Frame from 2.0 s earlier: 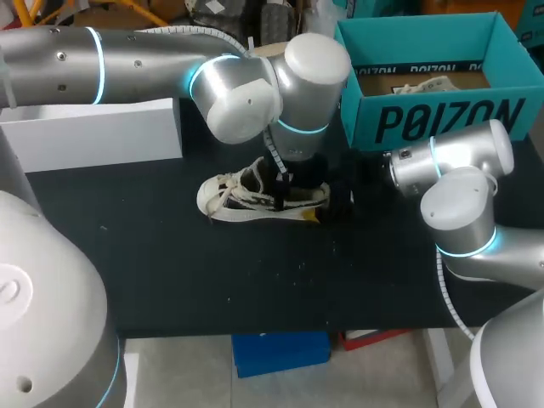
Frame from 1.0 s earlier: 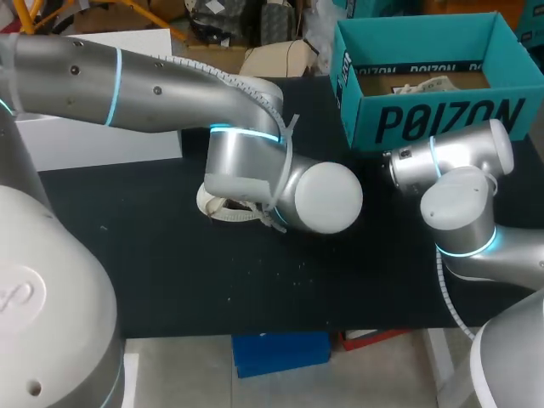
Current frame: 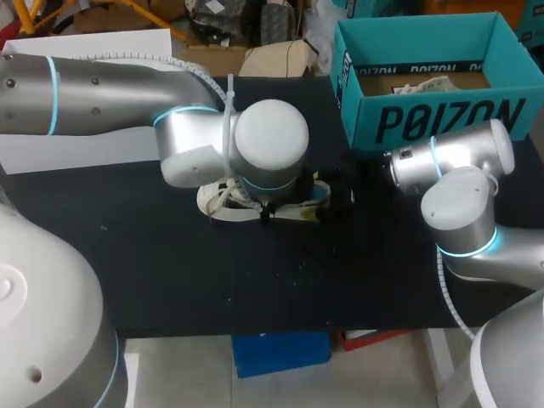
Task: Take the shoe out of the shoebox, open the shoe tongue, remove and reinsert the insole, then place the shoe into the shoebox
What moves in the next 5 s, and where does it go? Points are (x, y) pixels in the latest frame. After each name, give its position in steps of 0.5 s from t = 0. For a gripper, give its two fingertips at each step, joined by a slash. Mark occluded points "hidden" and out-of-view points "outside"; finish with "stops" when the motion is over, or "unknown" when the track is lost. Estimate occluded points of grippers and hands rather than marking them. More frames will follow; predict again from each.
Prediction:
blue and white insole: (272, 197) (274, 198) (278, 197) (285, 191) (293, 184) (301, 177) (315, 155) (312, 150) (305, 150) (330, 125) (344, 116)
robot's left gripper: (267, 201)/(267, 203) (274, 195)/(272, 209) (296, 187)/(293, 204) (305, 189)/(303, 199) (305, 197)/(304, 200) (331, 173)/(331, 177) (350, 144)/(349, 148) (338, 145)/(338, 149) (319, 126)/(319, 128) (349, 95)/(349, 97) (374, 80)/(374, 81)

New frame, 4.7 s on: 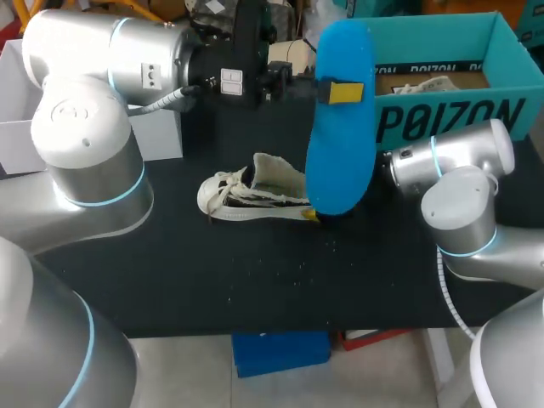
blue and white insole: (342, 118) (346, 115) (350, 112) stops
robot's left gripper: (363, 88)/(363, 90) (377, 75)/(377, 76) stops
robot's right gripper: (301, 214)/(304, 188) (301, 214)/(304, 188) (302, 215)/(304, 189) (319, 210)/(319, 180) (317, 205)/(316, 173) (312, 202)/(311, 170) (306, 204)/(306, 173) (303, 205)/(301, 174) (300, 204)/(298, 173) (303, 203)/(301, 171) (308, 204)/(305, 173)

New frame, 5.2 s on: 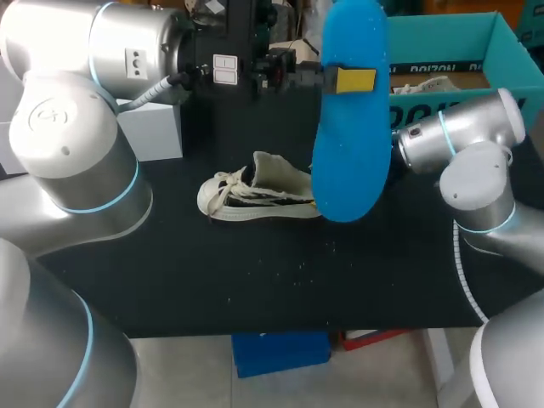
black and white canvas sneaker: (264, 192) (264, 192) (264, 192) (264, 192) (264, 192) (264, 192) (264, 191) (264, 190) (275, 173) (285, 156) (283, 151)
robot's right gripper: (310, 205)/(308, 174) (313, 206)/(312, 175) (311, 196)/(309, 163) (302, 187)/(295, 155) (282, 181)/(277, 159) (273, 184)/(269, 166) (274, 177)/(274, 176) (274, 177)/(274, 176) (299, 133)/(299, 132) stops

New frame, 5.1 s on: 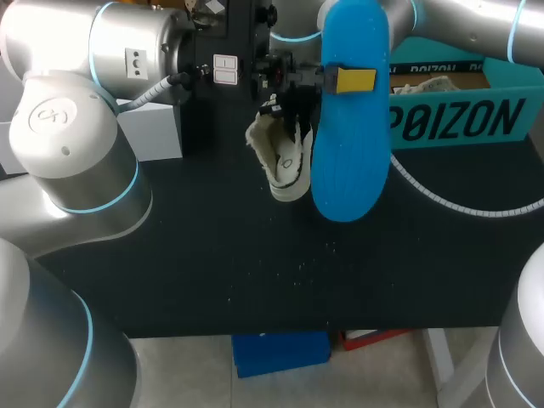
black and white canvas sneaker: (282, 150) (281, 161) (282, 170) (286, 176) stops
blue and white insole: (352, 110) (352, 110) (352, 110) (352, 110) (352, 110) (352, 110) (352, 110) (352, 111) (349, 131) (345, 146) (337, 149)
robot's left gripper: (374, 76)/(373, 78) (374, 76)/(373, 78) (374, 76)/(373, 78) (374, 76)/(373, 78) (374, 76)/(373, 78) (374, 76)/(373, 78) (374, 76)/(373, 78) (374, 76)/(373, 78) (375, 83)/(375, 85) (370, 131)/(369, 134) (357, 131)/(356, 134)
robot's right gripper: (295, 141)/(297, 141) (287, 156)/(289, 156) (292, 164)/(293, 164) (282, 157)/(301, 159) (281, 121)/(319, 132) (292, 108)/(324, 128) (301, 95)/(321, 126) (307, 91)/(316, 123) (312, 94)/(315, 128) stops

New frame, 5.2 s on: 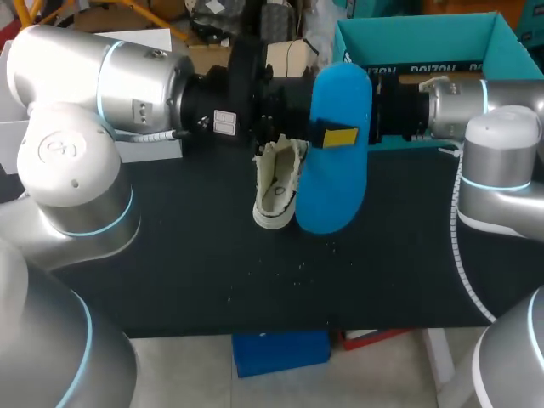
blue and white insole: (335, 150) (316, 177) (305, 196) (300, 205) (292, 213) (284, 207) (279, 206) (275, 195) (268, 173) (275, 148) (277, 144)
robot's left gripper: (356, 132)/(356, 135) (335, 177)/(334, 182) (321, 190)/(320, 194) (325, 212)/(324, 217) (312, 219)/(310, 224) (298, 221)/(297, 225) (292, 226)/(292, 229) (284, 220)/(284, 222) (275, 197)/(275, 199) (286, 170)/(286, 172) (285, 168)/(285, 170)

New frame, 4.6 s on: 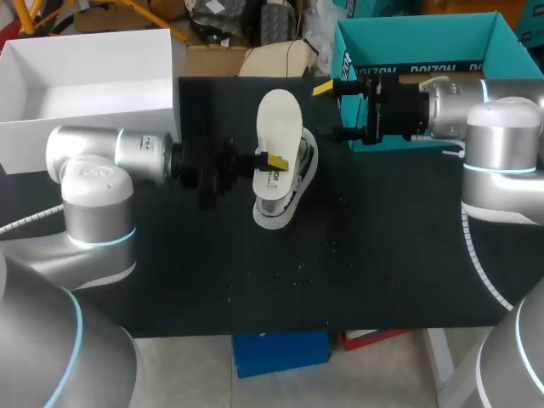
robot's left gripper: (287, 167)/(287, 170) (285, 168)/(285, 170) (285, 168)/(285, 170) (285, 168)/(285, 170) (273, 165)/(268, 177) (256, 158)/(231, 180) (284, 159)/(245, 171) (289, 162)/(241, 164) (298, 163)/(248, 164) (291, 140)/(243, 141) (294, 108)/(248, 108)
robot's right gripper: (312, 94)/(314, 129) (308, 100)/(310, 132) (288, 113)/(291, 135) (282, 127)/(282, 136) stops

